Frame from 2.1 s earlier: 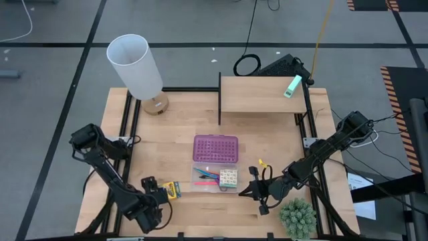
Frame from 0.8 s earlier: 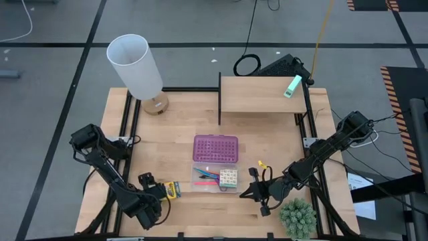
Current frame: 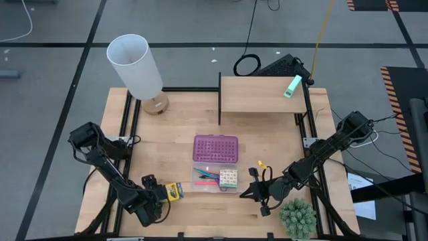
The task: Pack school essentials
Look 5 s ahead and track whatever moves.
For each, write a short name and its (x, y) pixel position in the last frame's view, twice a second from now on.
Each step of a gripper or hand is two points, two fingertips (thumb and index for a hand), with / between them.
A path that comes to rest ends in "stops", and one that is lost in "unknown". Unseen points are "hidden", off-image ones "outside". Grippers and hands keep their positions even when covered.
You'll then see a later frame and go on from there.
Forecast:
yellow crayon box: (170, 193) (171, 195) (172, 197) (173, 199) (181, 200) (196, 186) (209, 175) (208, 177) stops
robot's left gripper: (159, 188)/(161, 206) (162, 191)/(165, 208) (162, 192)/(165, 207) (163, 195)/(166, 211) (168, 195)/(169, 212) (186, 180)/(185, 197) (201, 168)/(199, 184) (200, 168)/(197, 184) (198, 168)/(196, 183) (201, 168)/(199, 187) (200, 158)/(200, 177)

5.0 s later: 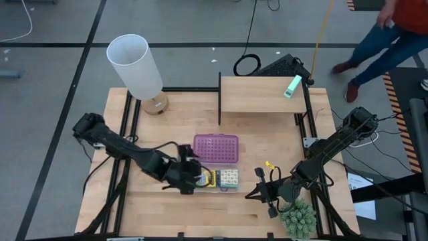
hand on the left: (388, 26)/(382, 28) (367, 33)/(362, 36) (349, 40)/(343, 43) (339, 52)/(332, 56) (328, 58)/(320, 62) (318, 57)/(310, 61) (318, 58)/(314, 62) outside outside (344, 47)/(339, 49) (355, 46)/(349, 48)
hand on the right: outside outside outside outside outside outside (419, 94)/(424, 97) (423, 93)/(424, 98) (426, 94)/(425, 102) (404, 54)/(403, 61) outside
robot's left gripper: (200, 158)/(200, 177) (192, 150)/(195, 169) (191, 146)/(192, 154) (183, 137)/(184, 142) (183, 143)/(183, 144) (176, 144)/(176, 144) (173, 144)/(173, 144) (170, 142)/(170, 143) stops
robot's right gripper: (245, 198)/(245, 198) (241, 178)/(241, 178) (233, 154)/(233, 154) (237, 150)/(237, 150) (251, 149)/(251, 149) (260, 147)/(260, 147) (263, 146)/(263, 146) (265, 146)/(265, 146) (267, 146)/(267, 146) stops

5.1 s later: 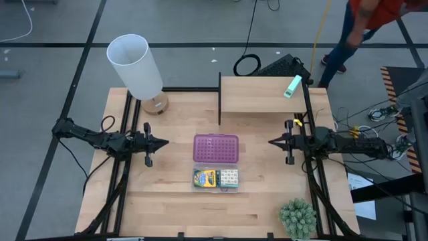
hand on the left: (358, 46)/(352, 48) (359, 46)/(353, 52) (356, 35)/(352, 38) (399, 43)/(393, 45) outside outside outside outside outside outside outside

